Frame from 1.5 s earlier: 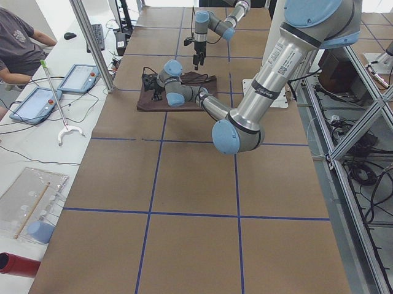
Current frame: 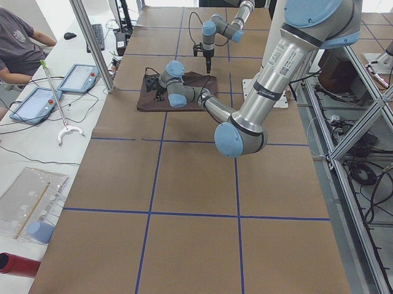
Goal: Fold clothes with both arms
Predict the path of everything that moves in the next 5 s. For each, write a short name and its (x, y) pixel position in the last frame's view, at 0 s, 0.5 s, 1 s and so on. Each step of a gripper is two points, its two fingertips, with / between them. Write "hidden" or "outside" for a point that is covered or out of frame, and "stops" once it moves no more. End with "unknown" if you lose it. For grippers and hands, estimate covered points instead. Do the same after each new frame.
robot's left gripper: (155, 99)/(153, 90) (155, 99)/(154, 90) (155, 99)/(154, 90) (155, 98)/(154, 89) (155, 98)/(154, 89) (155, 97)/(154, 88) (156, 96)/(154, 87) (172, 96)/(169, 87) (205, 105)/(201, 97) (217, 108)/(213, 101) (221, 110)/(216, 103)
robot's right gripper: (210, 70)/(210, 62) (205, 74)/(209, 67) (203, 80)/(209, 77) (204, 80)/(210, 77) (206, 81)/(212, 77) (207, 81)/(212, 79) (210, 80)/(210, 80) (211, 76)/(212, 76) stops

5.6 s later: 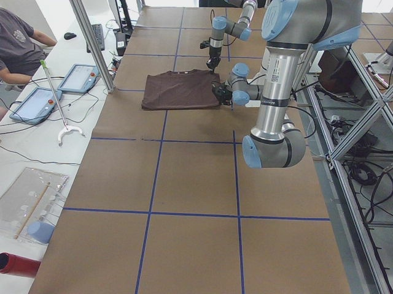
robot's left gripper: (220, 104)/(220, 104) (223, 96)/(223, 96) (222, 83)/(222, 83) (200, 77)/(200, 77) (179, 83)/(179, 83) (153, 91)/(152, 86) (158, 91)/(156, 78) (163, 89)/(162, 82) (164, 87)/(164, 87) stops
robot's right gripper: (212, 74)/(213, 74) (221, 68)/(221, 68) (222, 60)/(222, 60) (202, 59)/(202, 59) (184, 61)/(185, 61) (160, 66)/(166, 64) (157, 61)/(167, 58) (174, 72)/(177, 71) (179, 80)/(179, 80) (177, 81)/(177, 81) (168, 75)/(168, 75)

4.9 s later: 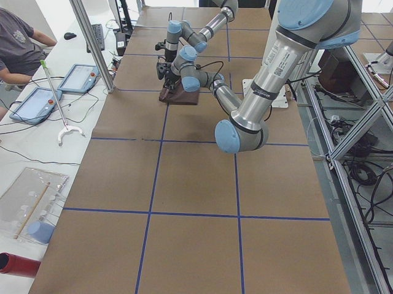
robot's left gripper: (164, 87)/(164, 87) (164, 87)/(164, 87) (165, 87)/(165, 87) (165, 86)/(165, 86) (165, 87)/(165, 87) (166, 88)/(166, 87) (171, 89)/(171, 89) (168, 92)/(168, 92) (150, 97)/(150, 97) (141, 97)/(141, 96) (142, 111)/(142, 111)
robot's right gripper: (169, 75)/(169, 75) (177, 81)/(177, 81) (184, 86)/(184, 86) (179, 85)/(179, 85) (162, 75)/(162, 75) (151, 65)/(151, 65) (154, 51)/(154, 51) (156, 49)/(156, 49) (157, 48)/(157, 48) (157, 40)/(157, 40) (161, 22)/(161, 22)

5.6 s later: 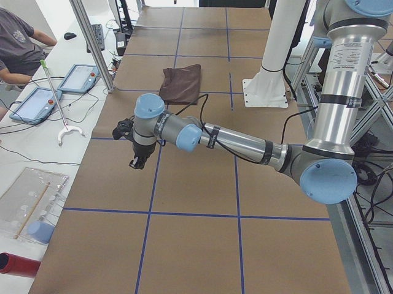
robot's left gripper: (140, 165)/(140, 165) (160, 195)/(165, 181) (165, 202)/(172, 182) (165, 201)/(172, 181) (166, 202)/(173, 181) (164, 201)/(172, 180) (162, 197)/(170, 177) stops
robot's right gripper: (175, 5)/(175, 4) (188, 4)/(188, 1) (190, 4)/outside (190, 5)/(191, 0) (191, 8)/(191, 3) stops

